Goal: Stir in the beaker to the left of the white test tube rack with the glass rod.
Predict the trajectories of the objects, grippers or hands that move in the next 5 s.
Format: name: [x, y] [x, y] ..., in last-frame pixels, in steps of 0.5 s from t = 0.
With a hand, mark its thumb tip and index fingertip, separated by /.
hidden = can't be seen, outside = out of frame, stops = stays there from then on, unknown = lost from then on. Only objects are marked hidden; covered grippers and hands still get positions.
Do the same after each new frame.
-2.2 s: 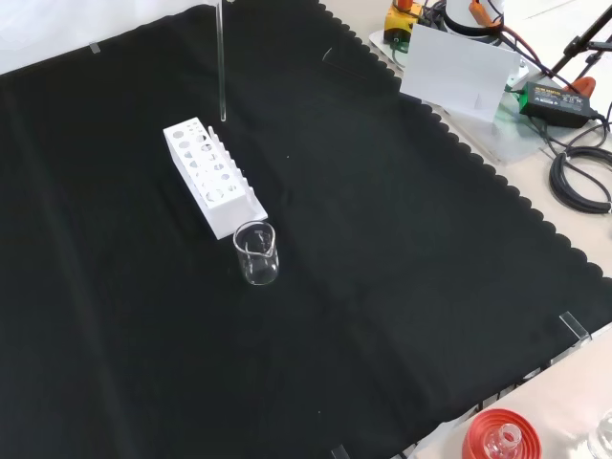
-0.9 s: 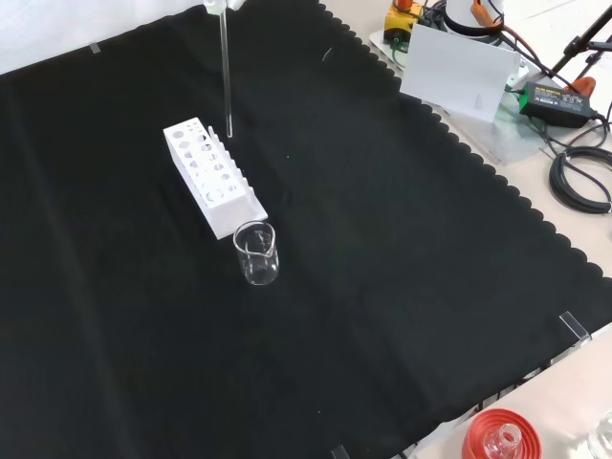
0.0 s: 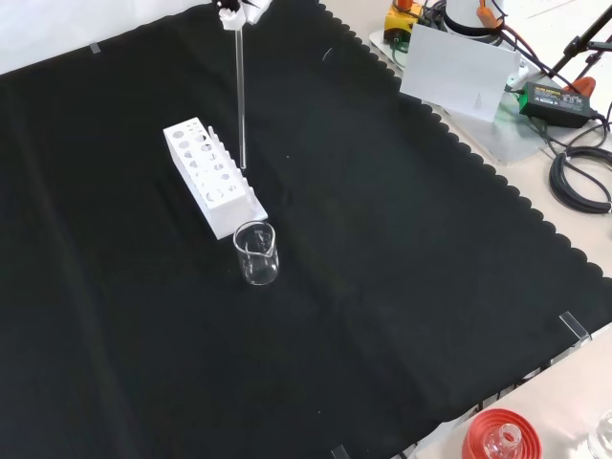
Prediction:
glass stirring rod: [240, 90] [252, 107] [259, 125] [255, 140] [249, 151] [245, 165] [248, 181] [248, 192] [253, 205] [262, 212] [247, 226]
white five-fingered robot hand: [240, 20]/[231, 22] [253, 38]/[246, 40] [258, 61]/[250, 63] [252, 79]/[244, 81] [244, 92]/[237, 95] [238, 110]/[231, 113] [241, 129]/[233, 132] [241, 143]/[234, 146] [247, 158]/[239, 162] [258, 169]/[250, 172] [239, 185]/[231, 188]

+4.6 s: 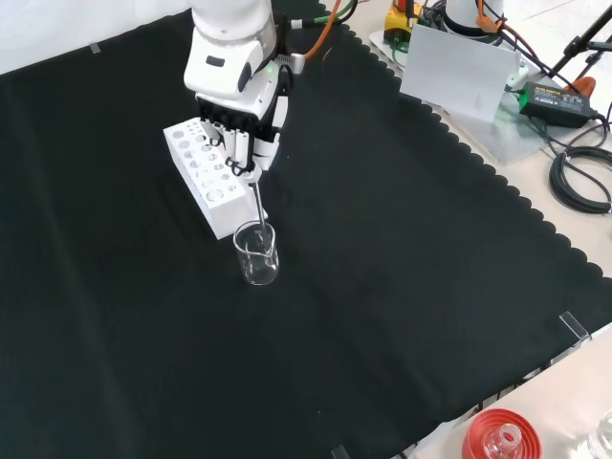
glass stirring rod: [261, 216] [243, 229] [229, 217] [247, 216] [259, 218] [244, 217] [232, 213] [240, 218] [248, 222] [245, 224] [238, 217]
white five-fingered robot hand: [257, 173]/[250, 177] [234, 187]/[227, 191] [216, 173]/[208, 178] [236, 171]/[228, 175] [251, 173]/[243, 177] [234, 172]/[226, 175] [219, 167]/[211, 171] [229, 172]/[221, 176] [238, 177]/[230, 181] [236, 180]/[228, 184] [229, 173]/[221, 177]

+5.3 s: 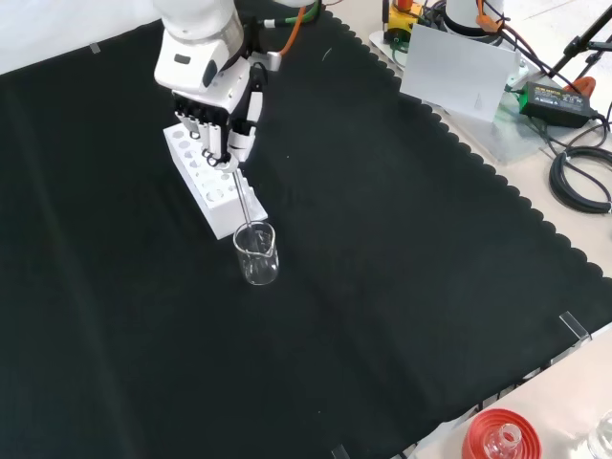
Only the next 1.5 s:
glass stirring rod: [245, 208] [260, 212] [254, 223] [259, 215]
white five-fingered robot hand: [236, 163]/[229, 166] [254, 168]/[247, 172] [248, 176]/[241, 180] [257, 168]/[249, 172]

